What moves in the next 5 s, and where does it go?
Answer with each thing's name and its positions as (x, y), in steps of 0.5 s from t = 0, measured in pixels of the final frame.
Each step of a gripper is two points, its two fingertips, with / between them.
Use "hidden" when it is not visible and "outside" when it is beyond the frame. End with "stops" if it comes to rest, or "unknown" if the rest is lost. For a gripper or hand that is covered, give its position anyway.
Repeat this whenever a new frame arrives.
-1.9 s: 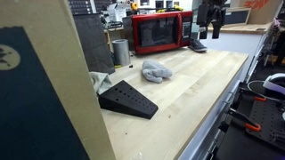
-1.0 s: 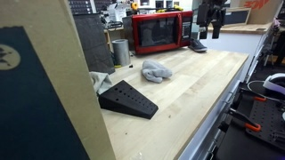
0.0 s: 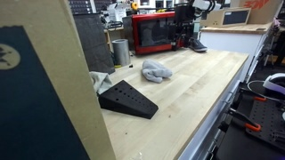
grey towel: (156, 72) (156, 72) (156, 72) (156, 72) (159, 71) (172, 64) (184, 55) (187, 56) (187, 62) stops
gripper: (185, 48)/(175, 51) (173, 57)/(163, 61) (165, 62)/(155, 67) (161, 66)/(151, 71) (157, 70)/(153, 72) (171, 61)/(171, 63) (182, 52)/(183, 53) (184, 46)/(185, 50) (182, 40)/(182, 46) (191, 36)/(186, 39) (193, 39)/(183, 40)

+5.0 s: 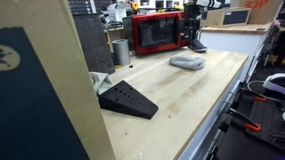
grey towel: (187, 62) (187, 62) (187, 62) (187, 62) (187, 62) (187, 61) (184, 60) (181, 62) (179, 64) stops
gripper: (193, 39)/(183, 40) (192, 41)/(183, 42) (201, 50)/(193, 51) (207, 58)/(200, 58) (203, 62)/(198, 62) (199, 60)/(198, 60) (188, 55)/(188, 55) (177, 60)/(176, 60) (176, 66)/(176, 66) (181, 68)/(181, 68) (171, 68)/(171, 68)

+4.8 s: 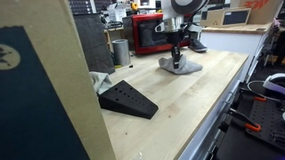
gripper: (176, 68)/(176, 68) (166, 67)/(166, 69) (163, 57)/(162, 62) (176, 42)/(175, 46) (179, 44)/(174, 46) (176, 54)/(168, 54) (175, 58)/(170, 57) (173, 58)/(173, 58) (174, 56)/(168, 55) (176, 55)/(166, 53) (173, 61)/(166, 60)

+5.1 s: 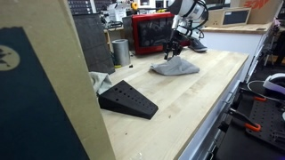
grey towel: (175, 67) (176, 67) (177, 66) (178, 67) (179, 68) (182, 75) (185, 81) (185, 81) (185, 81) (187, 82) (188, 82)
gripper: (173, 61)/(166, 60) (168, 57)/(168, 57) (171, 57)/(170, 57) (180, 55)/(179, 55) (188, 60)/(187, 59) (204, 66)/(203, 63) (213, 58)/(213, 47) (195, 59)/(191, 50) (191, 70)/(185, 66) (194, 75)/(186, 71) (201, 80)/(193, 76)

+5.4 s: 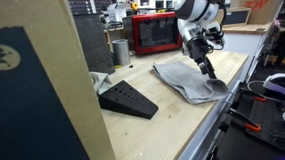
grey towel: (189, 82) (191, 83) (191, 83) (191, 83) (191, 83) (191, 83) (191, 83) (190, 81) (189, 76) (187, 70) (187, 68)
gripper: (214, 80)/(207, 74) (222, 71)/(216, 63) (194, 62)/(188, 58) (180, 60)/(173, 60) (177, 59)/(169, 61) (181, 57)/(172, 60) (183, 60)/(174, 62) (179, 63)/(173, 63) (176, 62)/(175, 62) (177, 53)/(177, 53) (184, 48)/(183, 48)

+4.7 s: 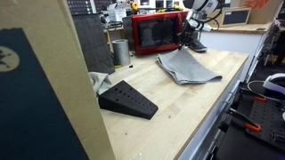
grey towel: (187, 68) (187, 68) (187, 68) (187, 68) (187, 68) (187, 68) (187, 68) (186, 69) (183, 71) (180, 73) (178, 75)
gripper: (181, 50)/(180, 50) (186, 47)/(182, 46) (184, 49)/(175, 47) (183, 56)/(175, 57) (182, 60)/(178, 63) (173, 63)/(172, 63) (170, 66)/(170, 66) (166, 67)/(166, 67) (162, 70)/(162, 70) (159, 73)/(159, 73) (157, 75)/(157, 75)

